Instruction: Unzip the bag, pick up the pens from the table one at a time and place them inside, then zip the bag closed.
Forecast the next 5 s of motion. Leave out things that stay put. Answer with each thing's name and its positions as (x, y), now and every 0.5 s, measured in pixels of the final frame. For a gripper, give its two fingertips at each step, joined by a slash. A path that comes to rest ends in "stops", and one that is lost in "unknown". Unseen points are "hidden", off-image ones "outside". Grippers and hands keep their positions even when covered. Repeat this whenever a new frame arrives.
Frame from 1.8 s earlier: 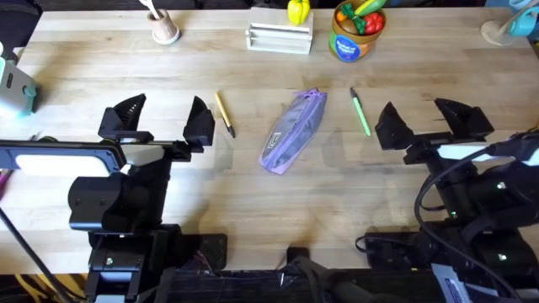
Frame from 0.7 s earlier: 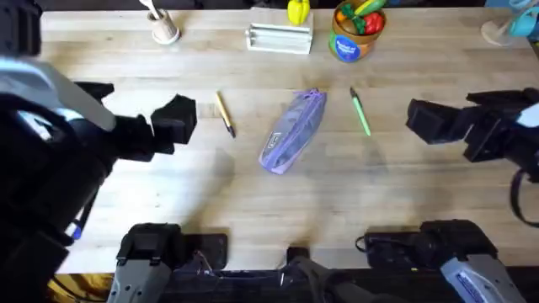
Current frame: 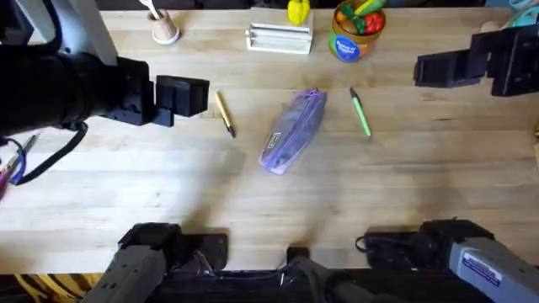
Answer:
robot's left gripper: (140, 75)/(196, 86) (224, 104)/(269, 126) (265, 139)/(306, 161) (263, 145)/(305, 158) (263, 143)/(305, 154) (267, 139)/(297, 151) (283, 146)/(283, 146) (286, 145)/(286, 145) stops
robot's right gripper: (420, 70)/(476, 63) (421, 70)/(477, 62) (421, 70)/(477, 62) (421, 70)/(477, 62) (421, 70)/(477, 62) (421, 70)/(477, 62) (420, 70)/(477, 62) (375, 84)/(411, 72) (333, 69)/(354, 61) (306, 79)/(323, 64) (299, 92)/(315, 78)

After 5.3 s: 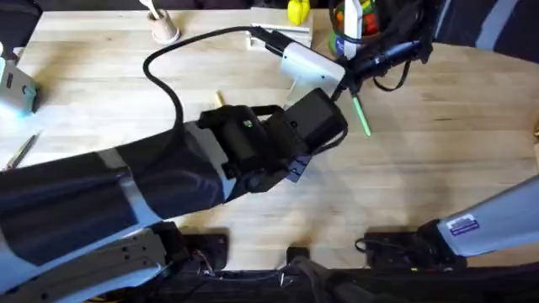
robot's left gripper: (288, 147)/(288, 147) (288, 148)/(288, 148) (288, 148)/(288, 148) (288, 148)/(288, 148) (288, 148)/(288, 148) (287, 148)/(287, 148) (287, 148)/(287, 148) (287, 148)/(287, 148) (286, 148)/(286, 149) (287, 148)/(287, 148) (278, 143)/(299, 154)
robot's right gripper: (299, 102)/(312, 88) (306, 102)/(310, 97) (311, 102)/(312, 102) (310, 102)/(310, 102) (308, 96)/(308, 96) (296, 103)/(296, 103) (286, 117)/(286, 117) (275, 135)/(275, 135) (276, 138)/(283, 128) (284, 108)/(293, 98) (303, 91)/(315, 81)

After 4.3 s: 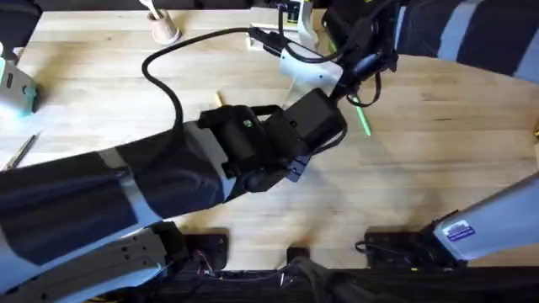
robot's left gripper: (287, 148)/(287, 148) (287, 148)/(287, 148) (270, 140)/(308, 159) (213, 114)/(260, 127) (189, 111)/(240, 119) (189, 111)/(240, 119) (189, 111)/(240, 119) (189, 111)/(240, 119) (189, 111)/(240, 119) (178, 114)/(227, 132) (192, 137)/(239, 168)
robot's right gripper: (279, 134)/(286, 124) (299, 93)/(310, 83) (303, 92)/(317, 80) (314, 74)/(334, 56) (334, 77)/(341, 39) (336, 72)/(338, 33) (328, 72)/(328, 72) (321, 93)/(321, 92) (302, 111)/(302, 110) (297, 122)/(297, 121) (295, 122)/(295, 121)

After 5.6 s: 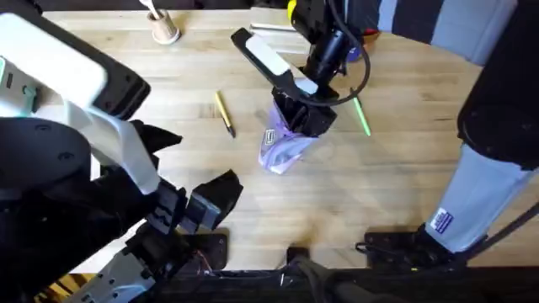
green pen: (360, 111) (360, 111) (360, 111) (360, 111) (360, 111) (360, 111) (360, 111) (360, 111) (361, 111) (361, 112) (355, 94)
robot's right gripper: (300, 136)/(283, 118) (305, 140)/(280, 115) (308, 82)/(303, 44) (303, 67)/(322, 42) (341, 42)/(378, 19) (369, 52)/(412, 35) (357, 96)/(397, 88) (349, 120)/(385, 112) (348, 123)/(375, 117) (363, 118)/(364, 118) (363, 63)/(363, 63)

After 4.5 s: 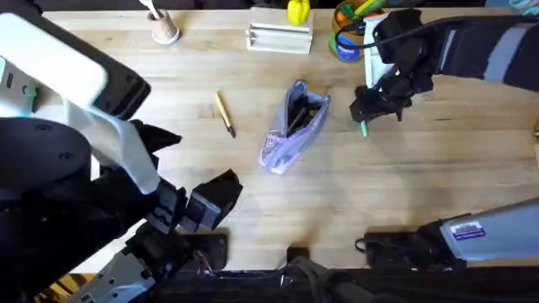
green pen: (361, 112) (355, 94) (350, 76) (344, 58) (350, 74) (333, 86) (315, 99) (307, 105) (306, 107) stops
robot's left gripper: (183, 138)/(231, 167) (183, 138)/(231, 167) (183, 138)/(231, 167) (183, 138)/(231, 167) (183, 138)/(231, 167) (183, 138)/(231, 167) (183, 138)/(231, 167) (183, 138)/(231, 167) (175, 133)/(225, 161) (140, 117)/(200, 126) (174, 107)/(223, 103)
robot's right gripper: (363, 118)/(364, 118) (363, 63)/(363, 63) (316, 71)/(316, 71) (329, 70)/(329, 70) (338, 84)/(338, 84) (312, 96)/(312, 96) (298, 111)/(298, 111) (306, 123)/(275, 101) (301, 124)/(278, 92) (308, 84)/(306, 27) (323, 50)/(357, 12)

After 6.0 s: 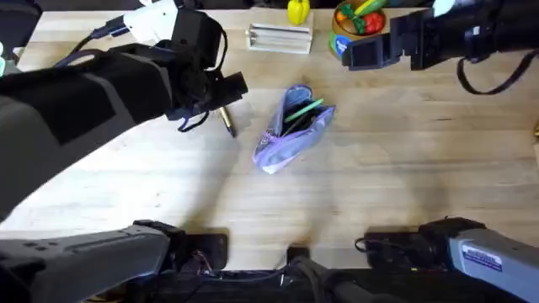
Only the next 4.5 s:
yellow pen with black tip: (225, 114) (225, 114) (220, 115) (241, 61) (299, 48) (328, 83) hidden hidden hidden (299, 130)
robot's left gripper: (196, 109)/(230, 94) (202, 116)/(232, 104) (219, 108)/(219, 108) (225, 38)/(225, 38) (309, 41)/(309, 41) (340, 75)/(340, 75) (305, 124)/(305, 124) (297, 128)/(304, 133) (289, 106)/(323, 128) (237, 84)/(283, 107)
robot's right gripper: (345, 56)/(381, 47) (345, 56)/(381, 47) (345, 56)/(381, 47) (360, 40)/(402, 28) (375, 32)/(423, 15) (375, 32)/(423, 15) (375, 32)/(423, 15) (375, 32)/(423, 15) (375, 32)/(423, 15) (373, 33)/(419, 20)

